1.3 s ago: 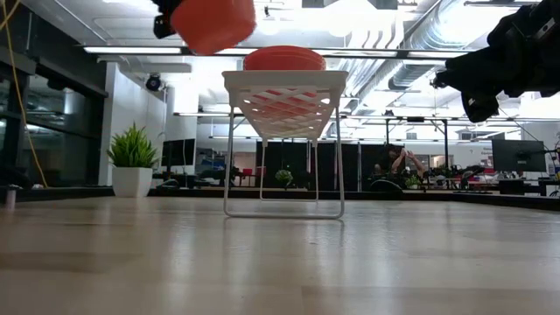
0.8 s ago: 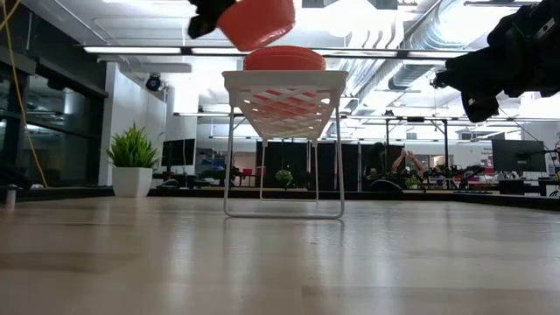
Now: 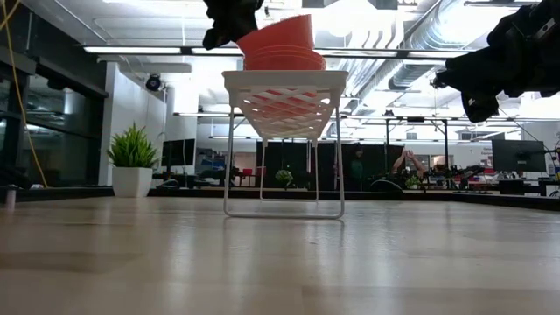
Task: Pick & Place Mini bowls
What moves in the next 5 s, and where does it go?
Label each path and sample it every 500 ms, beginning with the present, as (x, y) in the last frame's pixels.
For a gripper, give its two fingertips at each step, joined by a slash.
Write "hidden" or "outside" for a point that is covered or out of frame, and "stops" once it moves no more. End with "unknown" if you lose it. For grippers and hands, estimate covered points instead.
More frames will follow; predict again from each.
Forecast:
red mini bowl: (277, 43) (284, 57) (285, 61) stops
robot's left gripper: (260, 55)/(261, 53) (266, 68)/(268, 65) (246, 59)/(251, 49) (167, 35)/(159, 19) (3, 78)/outside outside outside outside outside (1, 63)/(1, 63) (156, 14)/(156, 14)

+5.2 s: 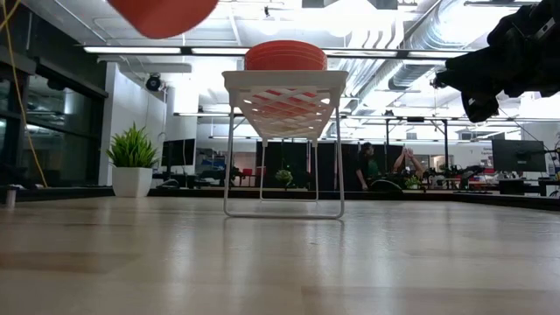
red mini bowl: (163, 1) (220, 3) (260, 10) (284, 33) (285, 58) stops
robot's left gripper: (175, 17)/(175, 17) (221, 18)/(221, 18) (260, 33)/(260, 33) (261, 54)/(261, 54) (257, 57)/(261, 52) (261, 47)/(268, 36) (274, 11)/(275, 0) (225, 29)/(221, 21) (167, 54)/(160, 49) (146, 71)/(136, 70) (140, 86)/(129, 87)

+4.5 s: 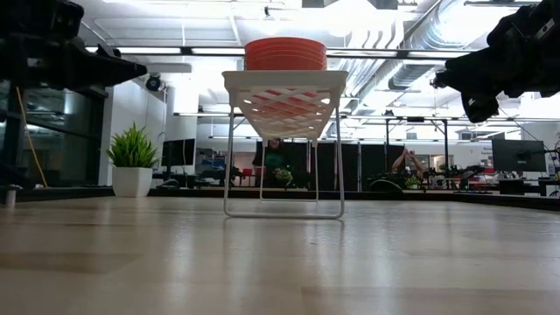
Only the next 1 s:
robot's left gripper: (146, 71)/(136, 70) (140, 86)/(129, 87) (140, 87)/(129, 88)

